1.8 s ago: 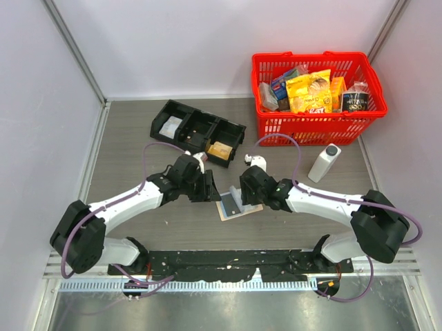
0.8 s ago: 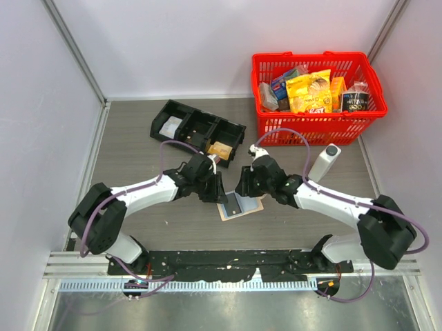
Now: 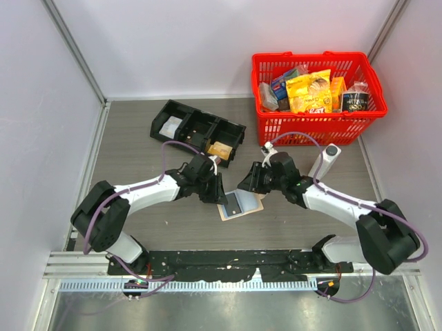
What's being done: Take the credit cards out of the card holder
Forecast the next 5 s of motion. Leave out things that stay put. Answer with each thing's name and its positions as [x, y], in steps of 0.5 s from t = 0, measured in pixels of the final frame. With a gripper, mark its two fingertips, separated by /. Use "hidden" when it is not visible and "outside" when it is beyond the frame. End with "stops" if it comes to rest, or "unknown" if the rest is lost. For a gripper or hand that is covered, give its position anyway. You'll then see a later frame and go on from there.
robot's left gripper: [223, 202]/[227, 202] [223, 205]/[226, 205] [223, 206]/[225, 206] stops
robot's right gripper: [239, 187]/[244, 187] [237, 202]/[241, 203] [236, 202]/[239, 204] [233, 202]/[236, 203] stops

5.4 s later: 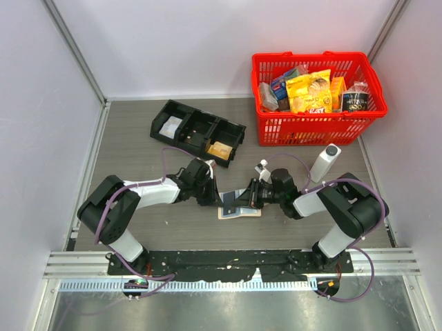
black credit card: [229, 203] [231, 204] [233, 205] [232, 204] [234, 202] [236, 201] [241, 201] [248, 191] [245, 177] [240, 165] [238, 161]
robot's left gripper: [222, 205]/[222, 205] [222, 205]/[222, 205] [220, 203]/[221, 203] [224, 202]/[224, 202] [225, 201]/[225, 201] [224, 201]/[224, 201] [224, 201]/[224, 201] [220, 200]/[222, 200] [215, 173]/[225, 172] [221, 167]/[228, 166] [226, 167]/[229, 167]
robot's right gripper: [232, 204]/[233, 204] [236, 204]/[236, 204] [239, 207]/[239, 207] [237, 206]/[237, 206] [230, 204]/[233, 205] [232, 202]/[233, 203] [239, 201]/[240, 202] [249, 196]/[249, 196] [251, 170]/[251, 170] [238, 167]/[238, 167] [236, 162]/[236, 162]

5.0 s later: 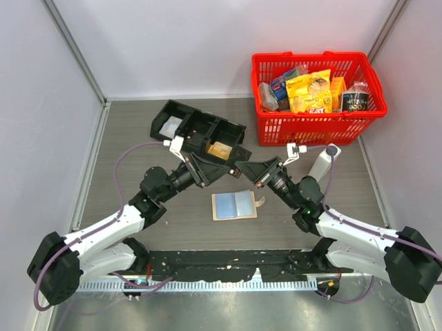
black credit card: [238, 161] [234, 162] [225, 168] [219, 186] [218, 188] [217, 180] [219, 162] [206, 140] [197, 138] stops
robot's left gripper: [226, 167]/[229, 166] [226, 167]/[226, 167] [217, 170]/[217, 170] [210, 190]/[210, 190] [210, 194]/[210, 194] [187, 165]/[202, 174] [186, 163]/[200, 165] [168, 165]/[185, 164] [151, 179]/[171, 176] [143, 186]/[163, 182] [119, 186]/[144, 178]
robot's right gripper: [236, 162]/[236, 162] [234, 164]/[234, 164] [243, 161]/[254, 150] [230, 187]/[236, 168] [229, 186]/[229, 186] [228, 173]/[228, 173] [230, 162]/[230, 162] [212, 140]/[212, 140] [202, 138]/[202, 138] [198, 133]/[202, 131] [217, 118]/[232, 114]

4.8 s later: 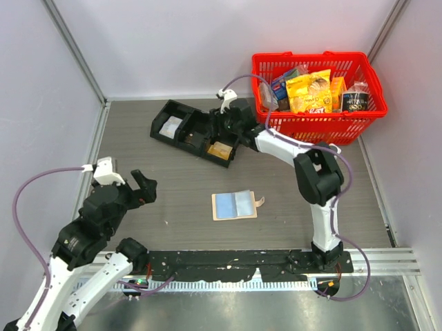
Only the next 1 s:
robot's left gripper: [130, 186]/[155, 180] [93, 195]/[118, 182] [83, 197]/[108, 184]
robot's right gripper: [207, 127]/[218, 123] [264, 116]/[287, 116] [323, 142]/[346, 151]

